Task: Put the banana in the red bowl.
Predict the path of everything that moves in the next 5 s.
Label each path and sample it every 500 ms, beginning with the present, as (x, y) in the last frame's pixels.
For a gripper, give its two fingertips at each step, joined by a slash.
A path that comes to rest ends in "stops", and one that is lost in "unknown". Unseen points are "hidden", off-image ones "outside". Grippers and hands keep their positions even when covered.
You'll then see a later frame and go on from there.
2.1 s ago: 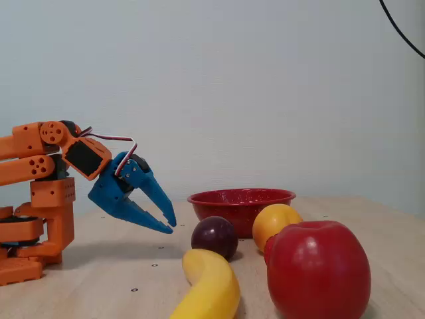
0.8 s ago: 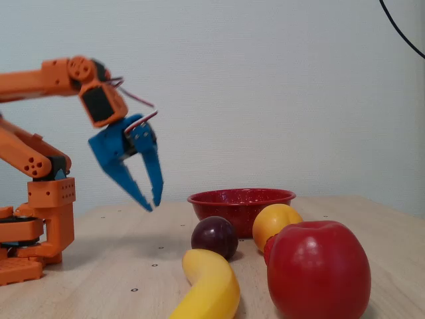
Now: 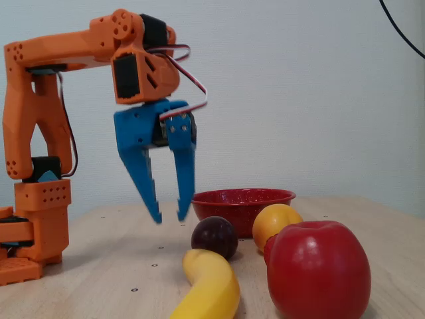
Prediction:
yellow banana: (209, 290) (209, 290) (209, 290) (209, 290) (209, 290) (209, 290) (209, 290) (195, 291) (171, 278) (148, 217) (190, 169)
blue gripper: (159, 223)/(181, 220) (159, 254)/(250, 230) (165, 286)/(266, 251) (176, 303)/(273, 256) (178, 307)/(274, 257) (177, 309)/(270, 280) (175, 311)/(251, 291) (171, 314)/(228, 299) (151, 292)/(209, 288) (145, 213)/(201, 226) (191, 175)/(228, 169)

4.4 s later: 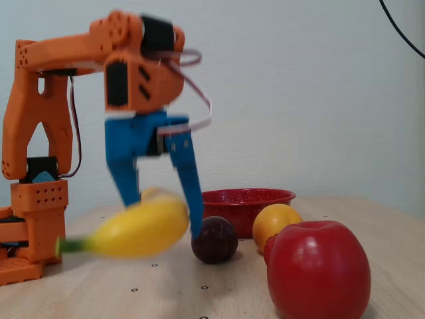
yellow banana: (140, 227) (182, 179) (223, 131) (230, 150) (228, 180) (227, 187) (227, 192) stops
blue gripper: (136, 221)/(196, 237) (182, 183)/(223, 180) (228, 145)/(250, 124) (233, 165)/(251, 144) (230, 190)/(247, 174) (233, 178)/(242, 169) (236, 154)/(240, 149) (218, 159)/(222, 152) (195, 193)/(198, 186) (196, 201)/(198, 193) (185, 216)/(187, 209)

